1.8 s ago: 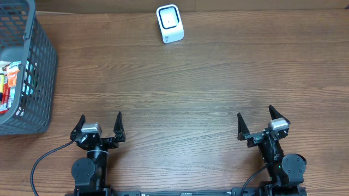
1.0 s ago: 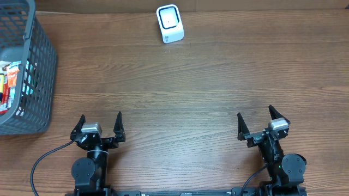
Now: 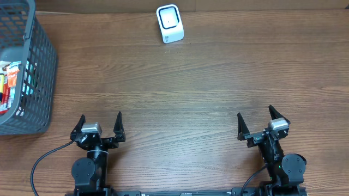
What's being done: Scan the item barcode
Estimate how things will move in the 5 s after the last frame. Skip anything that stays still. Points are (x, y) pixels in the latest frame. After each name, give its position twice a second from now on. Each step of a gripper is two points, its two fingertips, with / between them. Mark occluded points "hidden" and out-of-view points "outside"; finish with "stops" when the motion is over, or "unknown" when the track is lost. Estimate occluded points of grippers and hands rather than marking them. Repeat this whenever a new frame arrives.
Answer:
robot's left gripper: (88, 115)/(117, 114) (88, 115)/(117, 114) (88, 115)/(117, 114) (88, 115)/(117, 114) (88, 115)/(117, 114) (88, 115)/(117, 113) (73, 106)/(111, 110) (37, 102)/(92, 113) (64, 73)/(106, 82) (29, 50)/(71, 47) outside

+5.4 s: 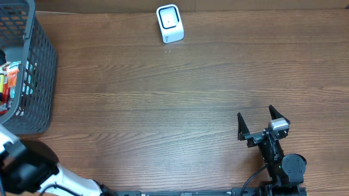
teal wipes packet: (18, 81) (18, 81) (18, 81) (18, 80) (17, 78) (13, 73) (8, 50) (59, 39) (135, 64) (162, 90) (165, 93)
jar with green lid: hidden hidden hidden hidden hidden hidden hidden (70, 48) (131, 63) hidden hidden
robot's left gripper: outside/(1, 56) (4, 87)/(27, 73) (22, 87)/(45, 76) (26, 87)/(43, 79) (28, 85)/(40, 80) (16, 82)/(28, 76) outside (60, 44)/(78, 41) (145, 72)/(160, 75) (155, 92)/(167, 94) (155, 95)/(167, 96)

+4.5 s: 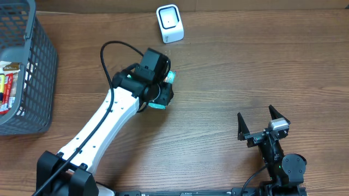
teal wipes packet: (162, 90) (165, 93) (167, 96) (169, 98) (171, 100) (171, 100) (172, 99) (176, 98) (186, 101) (197, 105) (200, 107)
robot's left gripper: (155, 92)/(167, 94) (155, 95)/(167, 96) (157, 98)/(169, 99) (163, 105)/(175, 106) (157, 105)/(181, 108) (160, 91)/(186, 96) (158, 98)/(183, 102) (166, 101)/(179, 103) (179, 105)/(193, 103) (191, 110)/(204, 109) (191, 110)/(217, 111)

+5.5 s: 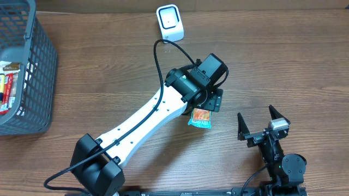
teal wipes packet: (202, 108) (202, 108) (202, 108) (202, 108) (202, 108) (202, 108) (202, 108) (203, 109) (203, 109) (197, 102) (188, 103)
small orange packet: (202, 111) (202, 109) (190, 104) (168, 105) (159, 112) (159, 112) (159, 112) (159, 112) hidden (159, 112) (159, 112)
robot's left gripper: (192, 98)/(215, 102) (193, 108)/(204, 111) (189, 100)/(197, 102) (163, 102)/(172, 103) (152, 109)/(164, 109) (168, 92)/(184, 94) (182, 95)/(207, 103) (192, 104)/(214, 113) (198, 110)/(208, 114) (195, 99)/(205, 102) (175, 102)/(185, 103)

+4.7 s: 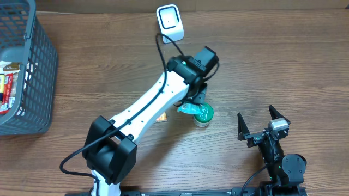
teal wipes packet: (193, 98) (185, 106) (178, 114) (176, 116) (177, 116) (182, 117) stops
small orange packet: (159, 112) (159, 112) (159, 112) (159, 112) (160, 112) (166, 112) stops
robot's left gripper: (184, 96)/(194, 98) (173, 109)/(182, 109) (170, 113)/(182, 113) (157, 99)/(167, 98) (141, 110)/(144, 110) (153, 111)/(156, 111) (149, 112)/(154, 112) (87, 36)/(110, 34) outside/(17, 22) outside outside/(14, 79)

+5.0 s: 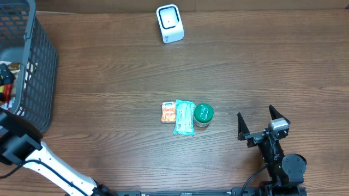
beige and brown snack pouch: (11, 87) (10, 86) (9, 86) (5, 78) (4, 56) (49, 47) (121, 71) (140, 95) (139, 102) stops
red stick packet: (6, 94) (7, 93) (7, 91) (4, 85) (4, 67) (48, 57) (121, 77) (139, 101) (139, 107) stops
yellow highlighter with dark cap: (2, 87) hidden hidden hidden hidden hidden hidden hidden hidden (136, 99) (136, 99)
robot's left gripper: outside/(14, 79) (1, 96)/(26, 88) (12, 93)/(22, 91) (13, 89)/(16, 87) outside (58, 43)/(62, 42) (130, 80)/(133, 79) (138, 102)/(144, 101) (130, 104)/(150, 102) (133, 89)/(143, 89) (112, 99)/(118, 99)

